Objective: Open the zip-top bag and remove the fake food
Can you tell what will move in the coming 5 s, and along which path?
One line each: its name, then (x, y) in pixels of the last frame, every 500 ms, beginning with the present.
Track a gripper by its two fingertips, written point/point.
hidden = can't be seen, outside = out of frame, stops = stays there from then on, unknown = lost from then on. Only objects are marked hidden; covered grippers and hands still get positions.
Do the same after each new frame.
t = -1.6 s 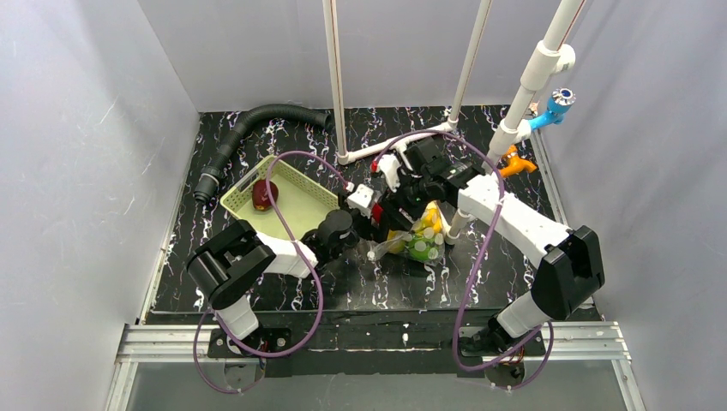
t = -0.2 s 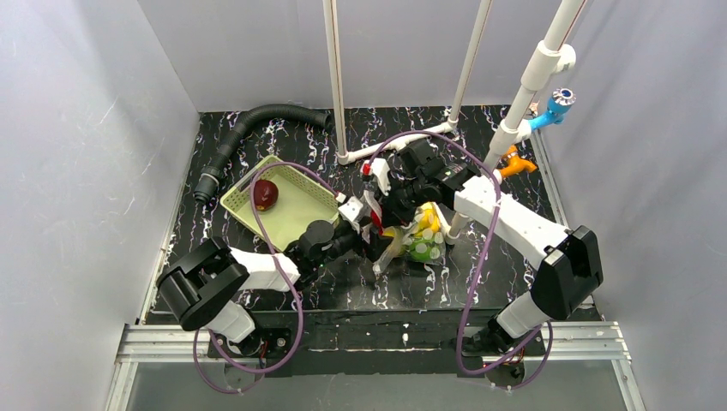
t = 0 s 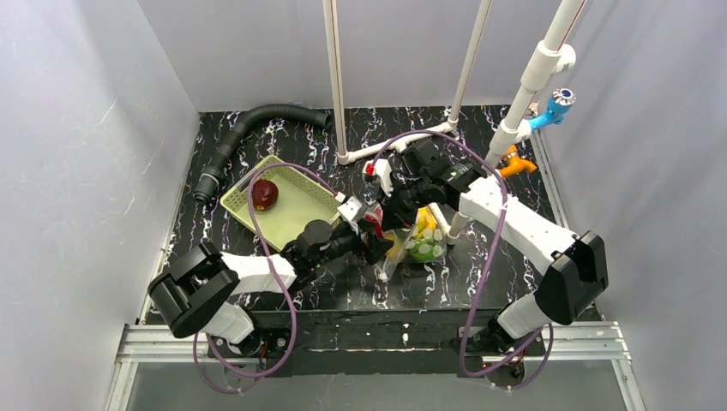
bright red round fruit: (376, 224) (375, 228) (374, 232) (374, 234) (376, 234) (376, 235) (377, 234) (378, 233) (379, 233) (382, 237) (383, 241)
yellow lemon: (393, 243) (394, 245) (395, 246) (397, 247) (399, 247) (399, 249) (399, 250) (400, 252) (402, 253) (408, 256) (410, 257)
green fake vegetable: (424, 248) (425, 246) (426, 245) (427, 245) (428, 245) (429, 246) (431, 247) (433, 249) (435, 251) stops
robot's left gripper: (377, 224)/(394, 241) (377, 240)/(391, 254) (380, 245)/(396, 255) (387, 247)/(402, 256) (378, 243)/(395, 252) (376, 249)/(388, 254) (382, 253)/(384, 253) (374, 251)/(375, 251) (375, 249)/(376, 250) (373, 253)/(375, 254) (376, 259)/(378, 260)

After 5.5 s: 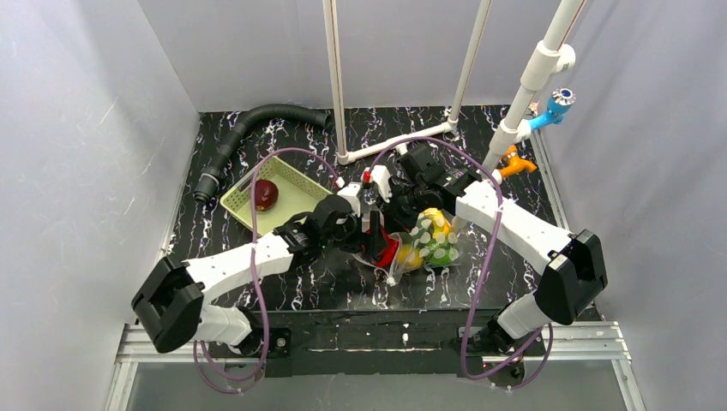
bright red round fruit: (381, 245) (381, 243) (380, 246) (376, 249) (368, 254) (359, 256) (343, 251) (324, 238) (302, 224) (295, 222) (303, 224)
robot's left gripper: (360, 239)/(387, 244) (360, 240)/(387, 243) (365, 238)/(388, 239) (363, 238)/(385, 239) (358, 248)/(379, 250) (345, 252)/(367, 255) (333, 247)/(355, 251) (314, 231)/(338, 234) (287, 219)/(311, 216) (284, 225)/(307, 217) (280, 214)/(310, 204)

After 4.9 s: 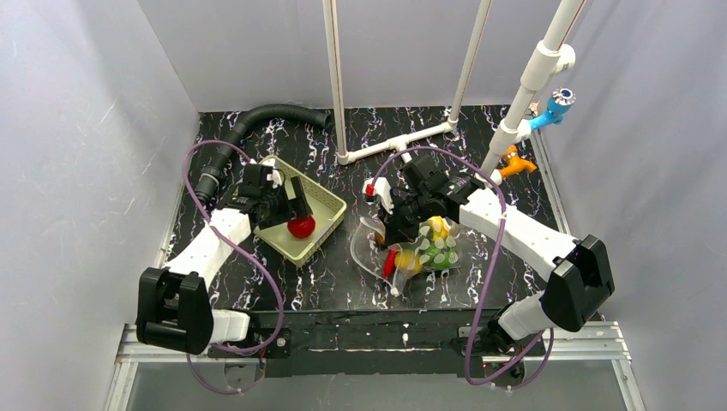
bright red round fruit: (301, 225) (313, 220) stops
robot's left gripper: (281, 221)/(311, 212) (288, 214)/(315, 207) (322, 232)/(338, 227) (339, 245)/(355, 249) (347, 255)/(363, 262) (348, 258)/(364, 268) (357, 263)/(370, 275) (362, 265)/(376, 277) (382, 264)/(393, 271) (388, 267)/(402, 274) (393, 261)/(411, 276)

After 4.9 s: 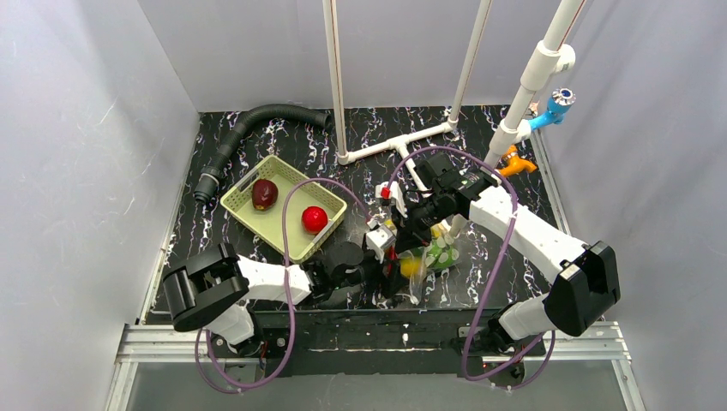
yellow lemon: (410, 268) (410, 268) (411, 267) (413, 263) (407, 262) (400, 261) (391, 259) (387, 259) (378, 266) (366, 272) (352, 270)
robot's left gripper: (392, 262)/(410, 280) (392, 257)/(408, 282) (398, 252)/(413, 280) (400, 245)/(418, 271) (401, 252)/(410, 265) (387, 254)/(397, 266) (380, 252)/(390, 262) (376, 256)/(386, 265) (368, 264)/(377, 275) (352, 268)/(361, 279) (335, 265)/(346, 275)

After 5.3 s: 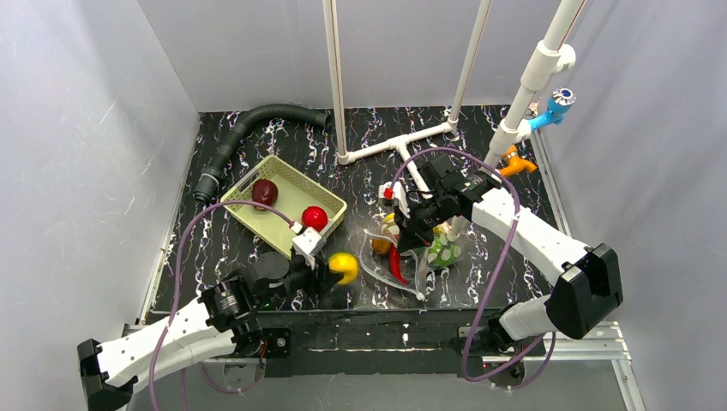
yellow lemon: (343, 268) (331, 249) (317, 236) (302, 223) (293, 225) (285, 227) (282, 229) stops
robot's left gripper: (331, 262)/(342, 272) (318, 246)/(331, 254) (303, 235)/(316, 240) (287, 224)/(301, 226) (274, 225)/(296, 222) (276, 225)/(308, 222) (309, 236)/(328, 234) (340, 257)/(361, 266) (372, 251)/(398, 260) (372, 241)/(400, 250) (369, 231)/(396, 242)

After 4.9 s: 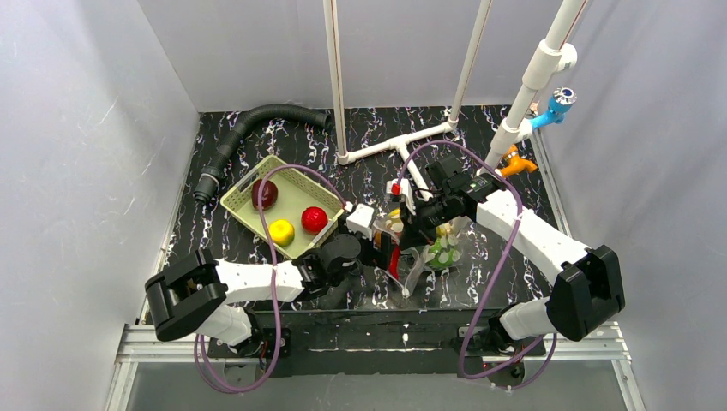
red chili pepper: (395, 261) (393, 258) (392, 256) (391, 253) (390, 249) (390, 245) (390, 242) (389, 247) stops
brown round fruit: (384, 241) (383, 239) (383, 237) (383, 234) (383, 229) (384, 225) (385, 223) (384, 226) (381, 227) hidden hidden
robot's left gripper: (367, 230)/(394, 242) (365, 227)/(392, 239) (372, 227)/(393, 239) (371, 223)/(387, 231) (375, 226)/(393, 235) (374, 218)/(395, 226) (378, 218)/(391, 223) (378, 230)/(380, 231) (376, 245)/(384, 250) (383, 252)/(396, 256) (386, 260)/(389, 261)

